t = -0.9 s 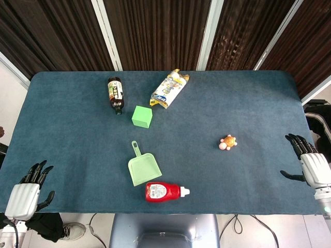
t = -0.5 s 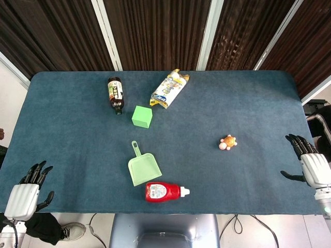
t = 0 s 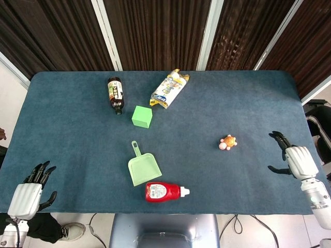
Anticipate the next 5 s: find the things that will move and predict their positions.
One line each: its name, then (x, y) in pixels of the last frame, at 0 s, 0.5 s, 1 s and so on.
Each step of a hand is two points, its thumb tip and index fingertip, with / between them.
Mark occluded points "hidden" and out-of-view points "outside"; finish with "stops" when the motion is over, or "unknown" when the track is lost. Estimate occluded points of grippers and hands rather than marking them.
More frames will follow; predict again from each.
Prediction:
left robot hand: (56, 192)/(56, 167) (52, 192)/(51, 167) (50, 192)/(49, 167) stops
right robot hand: (268, 166)/(269, 134) (236, 158)/(232, 137) (232, 154)/(229, 137) (229, 150)/(228, 137) (227, 147)/(230, 139) (229, 147)/(234, 142) (231, 150)/(229, 127) (229, 148)/(227, 125) (226, 147)/(224, 135) (226, 146)/(227, 137) (230, 147)/(224, 137)

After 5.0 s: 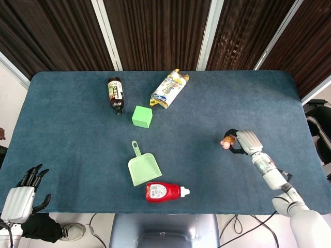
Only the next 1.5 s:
orange and pink toy turtle: (228, 142) (226, 147) stops
right robot hand: (230, 147)/(224, 137) (237, 156)/(232, 128) (266, 167)/(266, 133) (284, 169)/(290, 134)

